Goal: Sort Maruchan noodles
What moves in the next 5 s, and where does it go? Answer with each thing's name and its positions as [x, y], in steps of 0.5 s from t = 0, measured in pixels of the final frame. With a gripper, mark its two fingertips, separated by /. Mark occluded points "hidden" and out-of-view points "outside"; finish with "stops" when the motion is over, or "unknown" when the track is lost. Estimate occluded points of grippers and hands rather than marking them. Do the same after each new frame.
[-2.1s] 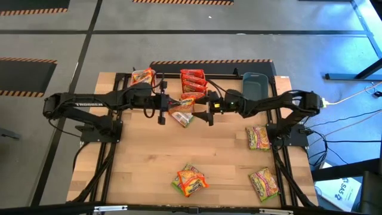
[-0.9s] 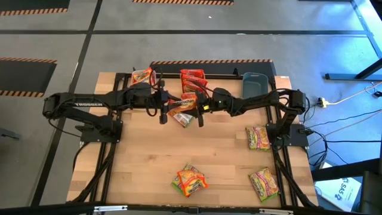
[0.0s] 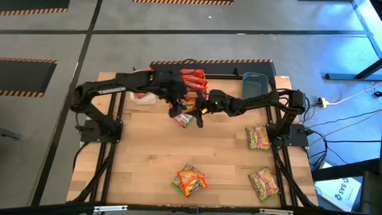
orange noodle packet: [183, 106] [183, 106] [183, 106] [180, 103] [155, 88] [147, 89] [142, 89] stops
robot's left gripper: [185, 100]/[186, 109] [184, 102]/[185, 111] [185, 105]/[185, 108] [181, 106]/[181, 106] [157, 89]/[157, 89] [147, 84]/[147, 84] [142, 84]/[143, 84] [146, 88]/[146, 88] [148, 87]/[148, 88] [147, 85]/[148, 89] [150, 82]/[152, 89]
robot's right gripper: [183, 112]/[183, 108] [183, 112]/[183, 109] [183, 114]/[183, 107] [189, 112]/[190, 103] [198, 117]/[198, 109] [198, 117]/[199, 109] [198, 117]/[199, 109] [197, 118]/[198, 110] [197, 118]/[198, 110] [197, 119]/[198, 111] [197, 121]/[197, 113]

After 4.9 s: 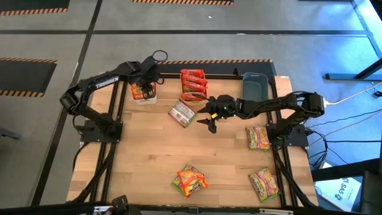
orange noodle packet: [192, 182] [192, 182] [192, 182] [192, 182] [193, 181] [196, 177] [197, 173] [196, 166] [191, 154] [190, 142] [194, 137]
green and pink noodle packet: [187, 179] [187, 179] [187, 179] [187, 179] [189, 178] [192, 175] [195, 173] stops
robot's left gripper: [147, 82]/[150, 88] [171, 108]/[171, 114] [174, 143]/[174, 151] [179, 172]/[178, 180] [188, 178]/[188, 186] [194, 171]/[194, 179] [194, 169]/[195, 177] [190, 168]/[191, 176] [178, 151]/[179, 159] [183, 137]/[183, 144] [185, 128]/[185, 135]
robot's right gripper: [197, 121]/[197, 113] [196, 132]/[195, 123] [197, 155]/[197, 146] [205, 178]/[204, 169] [207, 181]/[207, 173] [205, 179]/[207, 172] [204, 173]/[205, 170] [202, 170]/[202, 170] [193, 148]/[193, 148] [194, 136]/[194, 136] [203, 132]/[203, 125]

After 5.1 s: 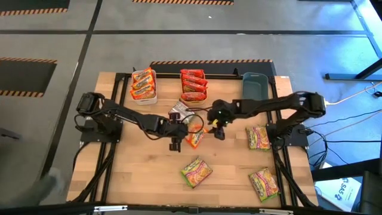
robot's left gripper: [184, 128]/[184, 135] [187, 138]/[187, 144] [182, 135]/[182, 142] [188, 141]/[188, 148] [186, 140]/[185, 147] [189, 139]/[189, 146] [190, 139]/[190, 146] [191, 139]/[191, 146] [193, 140]/[193, 147] [179, 142]/[179, 149] [192, 135]/[193, 142]
robot's right gripper: [208, 133]/[208, 126] [210, 141]/[212, 132] [209, 140]/[212, 132] [204, 140]/[208, 134] [207, 136]/[210, 130] [206, 137]/[209, 131] [200, 136]/[203, 131] [196, 133]/[197, 127] [195, 129]/[198, 124] [198, 129]/[201, 123] [199, 130]/[203, 122]

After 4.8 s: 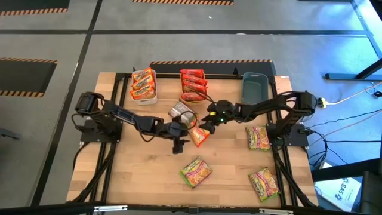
orange noodle packet: [198, 132] [196, 130] [196, 130] [195, 132] [191, 135] [188, 135] [187, 134] [187, 134] [187, 134] [184, 130] [171, 115]
robot's left gripper: [189, 133]/[190, 140] [190, 135]/[191, 142] [191, 135]/[192, 142] [191, 136]/[192, 143] [188, 133]/[188, 140] [186, 122]/[187, 130] [186, 124]/[187, 134] [186, 128]/[186, 135] [186, 130]/[186, 133] [183, 126]/[183, 127] [175, 118]/[175, 119]
robot's right gripper: [198, 127]/[201, 121] [199, 133]/[203, 125] [195, 133]/[198, 125] [195, 132]/[196, 129] [193, 131]/[194, 130] [188, 135]/[188, 133] [185, 132]/[185, 129] [185, 132]/[185, 130] [185, 132]/[185, 129] [193, 130]/[193, 125] [195, 127]/[195, 123]

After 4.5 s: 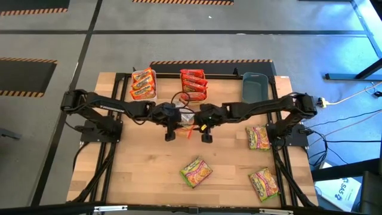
orange noodle packet: [184, 130] [171, 115] [157, 100] [147, 86] [145, 82] [149, 87] [143, 88] [142, 91] [142, 92] [141, 93] hidden
robot's left gripper: [183, 126]/[183, 127] [175, 118]/[175, 119] [157, 103]/[157, 103] [147, 90]/[147, 90] [146, 87]/[147, 88] [150, 86]/[150, 87] [143, 88]/[144, 88] [145, 91]/[145, 92] [144, 94]/[145, 94] [143, 90]/[146, 94] [157, 85]/[160, 90]

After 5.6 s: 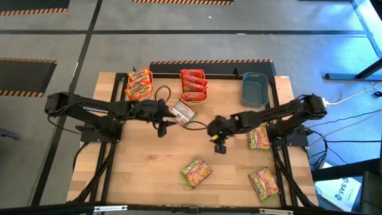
green and pink noodle packet: [258, 138] [258, 138] [258, 138] [234, 135] [210, 133] [205, 132] [205, 133] [205, 137] stops
robot's left gripper: [176, 117]/[177, 122] [183, 129]/[184, 135] [184, 133]/[184, 139] [186, 132]/[186, 138] [187, 132]/[187, 138] [189, 130]/[189, 136] [191, 133]/[192, 138] [189, 130]/[191, 135] [191, 128]/[193, 133] [195, 141]/[196, 146] [193, 127]/[195, 132]
robot's right gripper: [210, 142]/[210, 138] [243, 142]/[244, 139] [257, 144]/[259, 141] [227, 146]/[228, 143] [205, 135]/[206, 132] [213, 125]/[214, 123] [212, 129]/[213, 126] [213, 142]/[214, 139] [208, 145]/[209, 142] [212, 130]/[213, 127] [212, 141]/[213, 137]

